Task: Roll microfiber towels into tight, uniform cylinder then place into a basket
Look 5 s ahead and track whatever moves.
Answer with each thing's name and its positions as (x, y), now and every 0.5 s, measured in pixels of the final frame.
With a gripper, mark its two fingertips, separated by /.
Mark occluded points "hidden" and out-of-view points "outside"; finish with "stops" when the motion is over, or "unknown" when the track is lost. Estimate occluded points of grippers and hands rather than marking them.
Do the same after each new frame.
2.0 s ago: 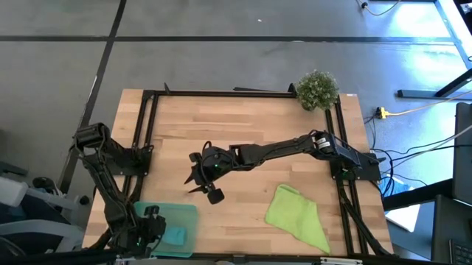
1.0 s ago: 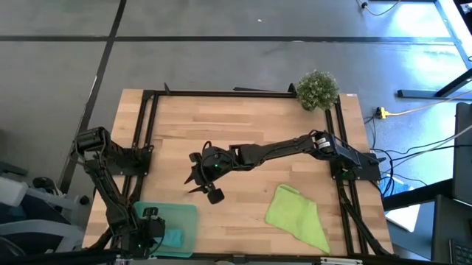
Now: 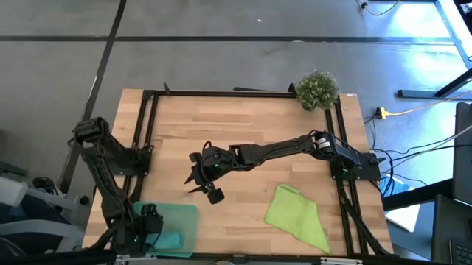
robot's left gripper: (158, 227)/(154, 247) (162, 215)/(158, 236) (170, 207)/(167, 227) (174, 204)/(173, 224) (197, 202)/(193, 222) (233, 196)/(226, 216) (265, 194)/(257, 212) (271, 198)/(265, 216) (270, 209)/(265, 222) (272, 217)/(267, 228) (272, 213)/(267, 223)
robot's right gripper: (189, 193)/(185, 184) (189, 193)/(185, 184) (189, 193)/(185, 185) (203, 195)/(200, 187) (244, 200)/(243, 190) (268, 195)/(271, 186) (282, 189)/(285, 179) stops

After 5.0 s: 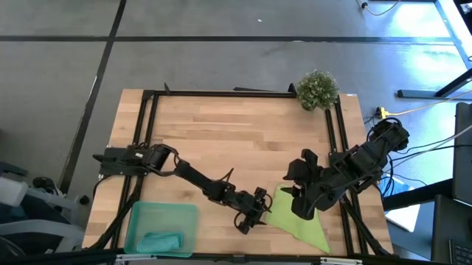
lime green towel: (296, 216) (296, 216) (296, 216) (292, 213) (271, 194) (249, 175) (243, 167) (241, 167) (239, 165) (235, 160) (230, 148)
robot's left gripper: (272, 213)/(267, 223) (272, 212)/(267, 223) (271, 213)/(266, 223) (268, 214)/(268, 214) (261, 185)/(260, 185) (245, 150)/(245, 150) (239, 145)/(239, 145) (237, 144)/(237, 144) (235, 143)/(235, 143) (223, 141)/(223, 141) (208, 122)/(208, 122)
robot's right gripper: (283, 191)/(284, 180) (281, 192)/(283, 181) (281, 192)/(283, 182) (281, 192)/(283, 181) (281, 192)/(282, 182) (277, 187)/(279, 177) (253, 199)/(254, 190) (245, 197)/(245, 189) (242, 190)/(242, 184) (243, 181)/(243, 181) (258, 144)/(258, 144)

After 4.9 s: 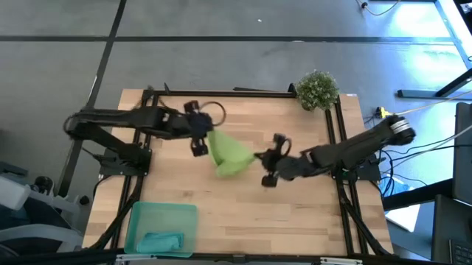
lime green towel: (229, 153) (234, 129) (239, 120) (237, 147) (236, 162) stops
robot's left gripper: (212, 127)/(212, 127) (201, 101)/(201, 101) (205, 113)/(205, 113) (200, 158)/(200, 158) (198, 182)/(198, 182) (203, 159)/(203, 159) (207, 149)/(207, 149) (207, 142)/(207, 143) (206, 139)/(208, 142) (215, 154)/(216, 158) (215, 172)/(215, 175)
robot's right gripper: (254, 155)/(254, 154) (265, 111)/(265, 111) (267, 116)/(268, 116) (271, 163)/(271, 162) (269, 183)/(269, 183) (269, 163)/(269, 163) (270, 149)/(270, 148) (268, 144)/(269, 144) (266, 143)/(269, 138) (257, 170)/(259, 163) (258, 163)/(260, 156)

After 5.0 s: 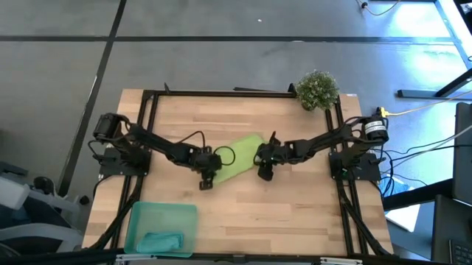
lime green towel: (237, 158) (236, 158) (235, 158) (234, 161) (233, 161) (233, 161) (232, 159) (233, 151) (234, 147) stops
robot's left gripper: (215, 172)/(215, 175) (211, 162)/(212, 166) (207, 165)/(208, 169) (214, 178)/(214, 182) stops
robot's right gripper: (258, 163)/(260, 156) (254, 159)/(255, 151) (255, 156)/(257, 148) (256, 144)/(258, 136) (247, 186)/(245, 178) (239, 196)/(236, 187) (236, 190)/(235, 188) (232, 170)/(232, 170) (238, 147)/(238, 147) (245, 146)/(245, 146) (244, 149)/(247, 144)

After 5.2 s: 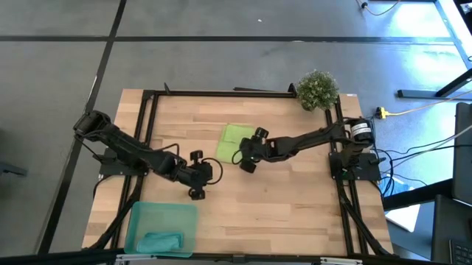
robot's left gripper: (212, 174)/(212, 178) (213, 172)/(213, 176) (213, 172)/(213, 176) (213, 172)/(213, 176) (217, 168)/(217, 172) (219, 165)/(218, 169) (218, 166)/(217, 167) (224, 160)/(224, 160) (227, 151)/(227, 151) (227, 151)/(227, 151) (226, 156)/(226, 157)
robot's right gripper: (243, 150)/(246, 143) (245, 169)/(245, 160) (249, 165)/(249, 156) (248, 163)/(248, 162) (247, 172)/(247, 172) stops

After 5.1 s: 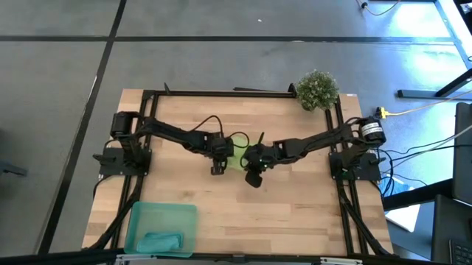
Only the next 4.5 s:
lime green towel: (238, 152) (239, 153) (239, 153) (240, 153) (240, 153) (241, 154) (242, 152) (242, 154) (243, 158) (243, 163)
robot's left gripper: (225, 158)/(225, 158) (225, 160)/(225, 160) (226, 151)/(226, 151) (228, 150)/(228, 152) (227, 146)/(228, 150) (237, 155)/(237, 160) (238, 152)/(238, 156) (236, 158)/(236, 163) (235, 169)/(235, 173) (235, 169)/(235, 173)
robot's right gripper: (245, 170)/(245, 170) (251, 161)/(251, 161) (254, 163)/(254, 163) (254, 164)/(255, 162) (252, 164)/(256, 159) (252, 164)/(256, 159) (253, 163)/(257, 158) (252, 169)/(255, 163) (252, 191)/(251, 184) (250, 180)/(250, 174)

